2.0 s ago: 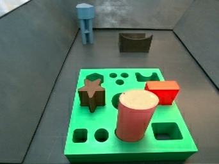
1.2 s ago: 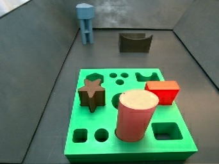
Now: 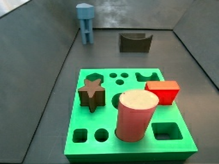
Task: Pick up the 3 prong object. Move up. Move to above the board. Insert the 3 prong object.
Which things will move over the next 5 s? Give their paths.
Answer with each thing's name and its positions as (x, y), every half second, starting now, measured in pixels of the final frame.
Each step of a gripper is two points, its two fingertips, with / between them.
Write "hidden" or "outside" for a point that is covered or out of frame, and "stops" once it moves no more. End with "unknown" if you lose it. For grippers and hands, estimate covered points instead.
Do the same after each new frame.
blue three-prong peg: (86, 22) (86, 22) (86, 22) (86, 22) (86, 22) (85, 21) (85, 20) (86, 17) (85, 8) (86, 2) (87, 1)
gripper: outside outside (95, 3)/outside (92, 9)/(80, 5) (91, 17)/(81, 12) (88, 17)/(83, 15) (87, 17)/(83, 14) (89, 14)/(84, 12) (87, 3)/(82, 1) outside outside

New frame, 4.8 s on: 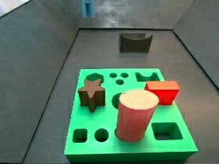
blue three-prong peg: (87, 1) hidden (93, 0) (97, 0) (104, 0) (111, 1) (120, 8) (123, 20) (122, 28) (122, 36) (122, 43)
gripper: outside outside outside outside outside outside outside (135, 2)/(117, 1) (133, 17)/(115, 17) (133, 31)/(116, 31) (131, 37)/(115, 36)

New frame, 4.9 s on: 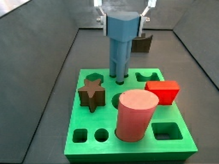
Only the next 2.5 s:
blue three-prong peg: (121, 42) (122, 44) (122, 45) (122, 45) (122, 47) (121, 49)
gripper: (132, 36)/(115, 36) (131, 38)/(115, 38) (132, 38)/(116, 38) (132, 38)/(115, 38) (131, 39)/(115, 39) (131, 42)/(115, 42)

